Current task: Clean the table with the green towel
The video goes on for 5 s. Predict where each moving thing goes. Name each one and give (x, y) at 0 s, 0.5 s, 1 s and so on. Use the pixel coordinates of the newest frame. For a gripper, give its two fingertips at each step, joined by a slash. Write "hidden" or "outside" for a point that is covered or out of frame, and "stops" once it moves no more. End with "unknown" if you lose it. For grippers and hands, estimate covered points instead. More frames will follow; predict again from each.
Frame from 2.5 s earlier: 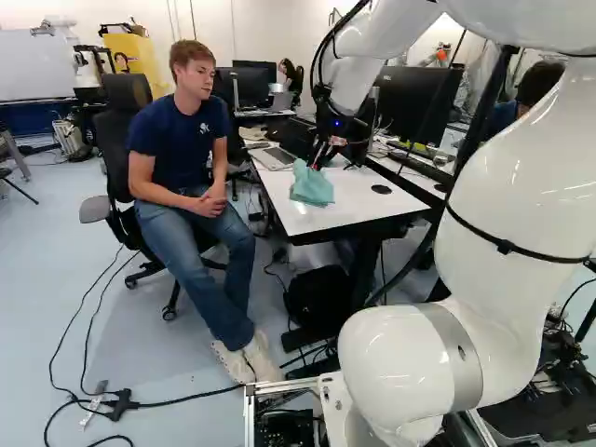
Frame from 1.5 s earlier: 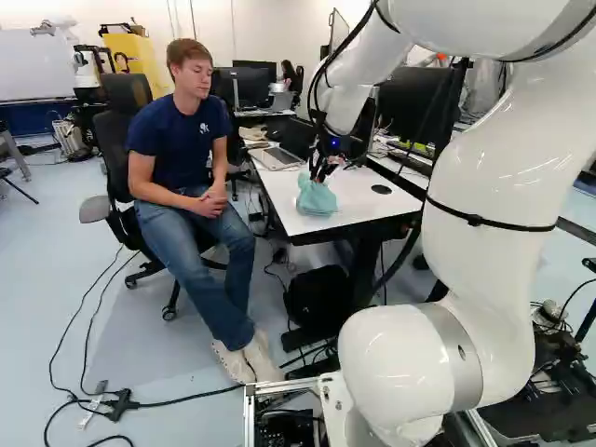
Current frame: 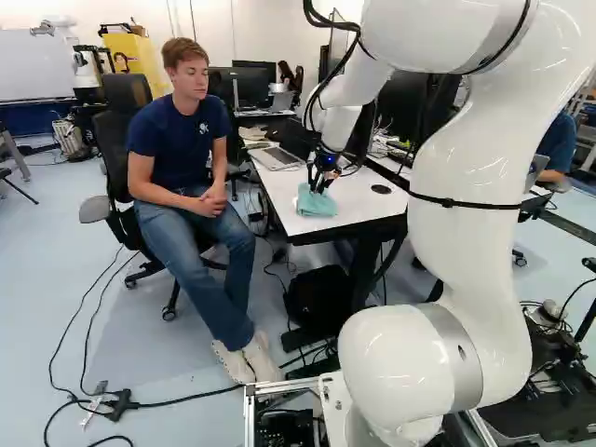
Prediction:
green towel: (316, 201) (315, 204) (317, 207) (326, 206) (325, 202) (319, 201) (311, 206) (317, 212) (328, 215) (337, 213) (338, 210)
robot's right gripper: (311, 197)/(314, 197) (301, 198)/(304, 198) (311, 202)/(314, 203) (324, 201)/(327, 202) (323, 195)/(326, 196) (311, 195)/(313, 195) (301, 200)/(304, 200) (309, 206)/(312, 207) (323, 208)/(326, 209) (335, 205)/(338, 206) (337, 202)/(339, 203)

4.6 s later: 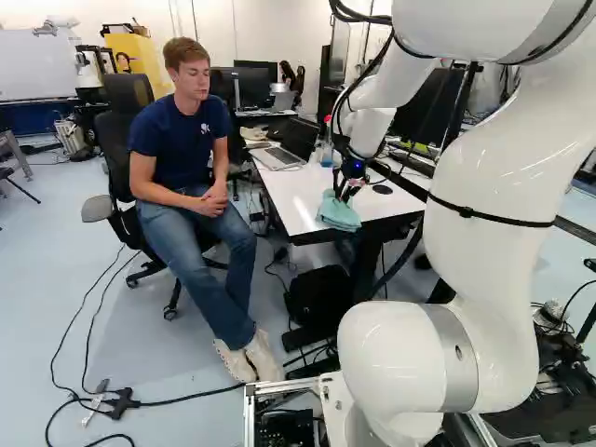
green towel: (338, 212) (338, 210) (335, 204) (329, 198) (322, 193) (314, 188) (309, 184) (306, 181) (306, 178) (311, 175) (316, 173)
robot's right gripper: (336, 204)/(339, 205) (336, 200)/(339, 201) (333, 192)/(336, 192) (327, 184)/(330, 185) (322, 180)/(325, 181) (314, 173)/(317, 174) (306, 170)/(309, 172) (304, 166)/(307, 167) (304, 161)/(307, 163) (305, 161)/(308, 163) (313, 159)/(316, 160)

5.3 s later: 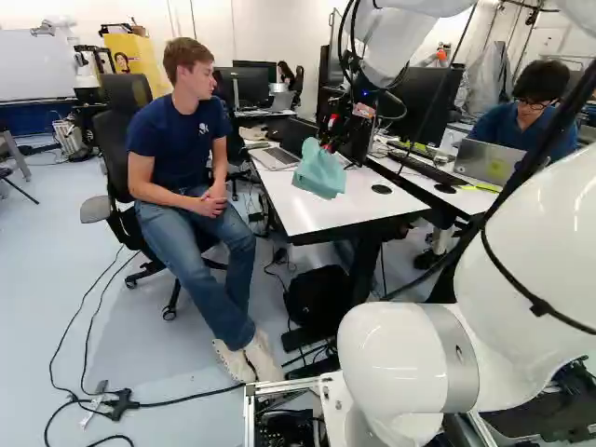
green towel: (319, 171) (329, 166) (343, 163) (360, 161) (374, 158) (383, 155) (378, 177) (373, 193) stops
robot's right gripper: (319, 155)/(322, 157) (330, 151)/(333, 153) (344, 149)/(347, 151) (362, 148)/(365, 150) (376, 146)/(379, 147) (385, 142)/(387, 143) (378, 137)/(395, 143) (371, 130)/(406, 143) (369, 131)/(405, 144) (366, 132)/(402, 145) (361, 133)/(398, 147)

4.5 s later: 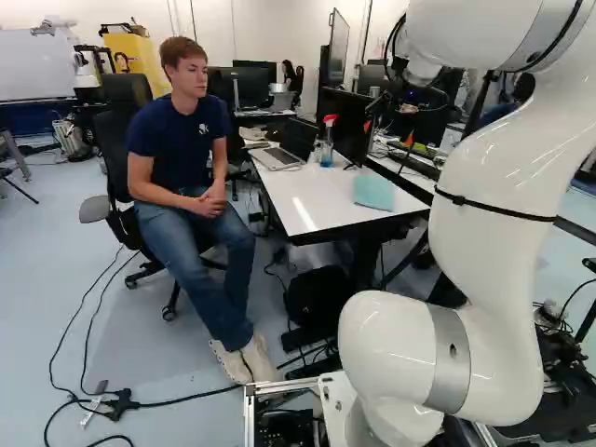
robot's right gripper: (366, 132)/(402, 145) (361, 133)/(398, 147) (357, 135)/(395, 148) (356, 137)/(393, 150) (353, 142)/(390, 154) (347, 150)/(384, 160) (340, 160)/(377, 169) (330, 173)/(368, 178) (321, 184)/(359, 187) (314, 193)/(353, 194) (310, 200)/(350, 199)

